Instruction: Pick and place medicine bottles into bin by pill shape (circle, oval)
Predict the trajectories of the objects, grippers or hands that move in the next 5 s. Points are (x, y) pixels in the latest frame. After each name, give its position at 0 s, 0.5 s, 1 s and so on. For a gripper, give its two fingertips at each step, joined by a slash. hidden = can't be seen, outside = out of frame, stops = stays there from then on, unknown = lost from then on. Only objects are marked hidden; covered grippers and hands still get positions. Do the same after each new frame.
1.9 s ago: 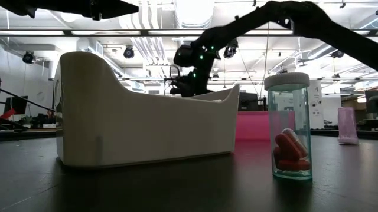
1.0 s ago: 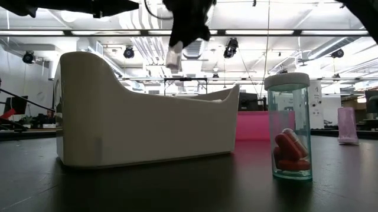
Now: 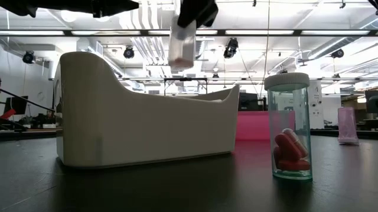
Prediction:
clear bottle with pale pink pills: (182, 43) (190, 83) (197, 114) (196, 117) (196, 122) stops
right gripper: (182, 27)/(193, 26) (191, 68)/(196, 66) (198, 101)/(200, 98) (195, 100)/(198, 97) (192, 92)/(198, 88) (206, 65)/(208, 58) (220, 38)/(217, 29) (253, 55)/(264, 55) (261, 79)/(277, 79) (266, 97)/(284, 97) (272, 112)/(290, 112)

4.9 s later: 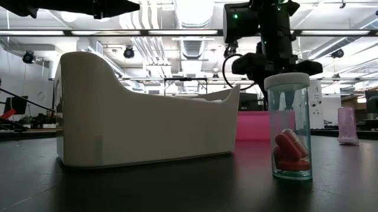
pale translucent pill bottle: (284, 124) (284, 124) (284, 124) (272, 102) (259, 86) hidden hidden hidden hidden hidden hidden
left gripper: (139, 6)/(139, 9) (139, 6)/(139, 9) (139, 6)/(139, 9) (139, 6)/(139, 9) (139, 4)/(139, 7) (139, 4)/(139, 7) (139, 6)/(139, 9) (140, 15)/(140, 18) stops
right gripper: (272, 111)/(291, 111) (275, 115)/(290, 115) (279, 120)/(289, 120) (267, 99)/(278, 98) (255, 84)/(265, 83) (256, 94)/(265, 94) (263, 111)/(270, 111) (262, 114)/(270, 114) (262, 119)/(271, 119) (260, 117)/(271, 117) (255, 100)/(265, 101)

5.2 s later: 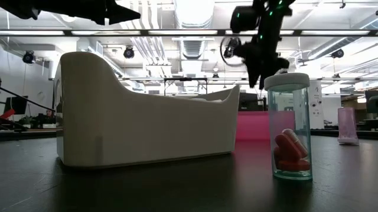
left gripper: (140, 14)/(140, 17) (141, 9)/(141, 12) (153, 13)/(152, 17) (176, 15)/(174, 20) (186, 36)/(183, 39) (187, 67)/(183, 68) (188, 99)/(182, 97) (185, 106)/(180, 104) (183, 113)/(178, 111) (182, 118)/(177, 117) (181, 120)/(178, 119)
right gripper: (252, 88)/(261, 90) (236, 61)/(242, 66) (242, 30)/(244, 26) (264, 9)/(268, 7) outside outside outside outside outside outside outside

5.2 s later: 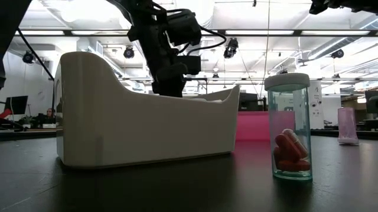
blue bottle with red capsules: hidden hidden (187, 75) (190, 40) (171, 45) (164, 64) (170, 89) (172, 106) (173, 115) (174, 119) hidden
left gripper: (181, 120)/(178, 118) (187, 104)/(184, 102) (188, 73)/(185, 70) (191, 24)/(183, 28) (171, 31)/(169, 30) (161, 51)/(169, 48) (168, 77)/(176, 75) (169, 96)/(178, 93) (170, 105)/(180, 102) (172, 108)/(182, 106) (175, 105)/(185, 104)

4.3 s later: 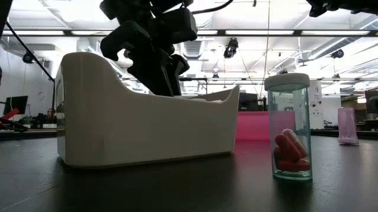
left gripper: (171, 110)/(181, 107) (174, 107)/(184, 104) (177, 104)/(187, 102) (177, 79)/(184, 77) (176, 50)/(180, 47) (180, 42)/(183, 39) stops
right gripper: outside outside outside outside outside (285, 47)/(289, 45) (317, 67)/(321, 67) (330, 78)/(337, 80) (335, 92)/(346, 94) (339, 115)/(354, 114) (341, 122)/(356, 118)

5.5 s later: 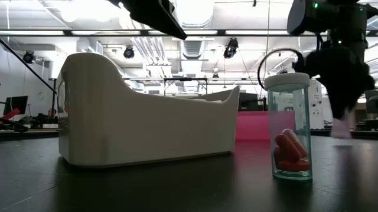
pink pill bottle: (341, 121) (265, 45) (249, 6) (249, 0) (249, 0) (248, 0) (247, 0) (238, 15) (227, 33) (225, 56) (239, 78)
left gripper: (184, 39)/(187, 37) (202, 13)/(204, 10) (222, 2)/(221, 1) (231, 0)/(229, 0) (234, 0)/(232, 0) (236, 0)/(234, 0) (239, 0)/(237, 0) (233, 12)/(231, 11) (226, 28)/(223, 25) (225, 50)/(220, 48) (240, 74)/(236, 71)
right gripper: (338, 119)/(349, 112) (266, 37)/(270, 47) (251, 6)/(254, 7) (251, 3)/(254, 0) (251, 3)/(254, 0) (250, 4)/(254, 0) (250, 4)/(254, 0) (251, 3)/(255, 0) (253, 2)/(257, 0) (272, 12)/(278, 0) (287, 11)/(291, 8)

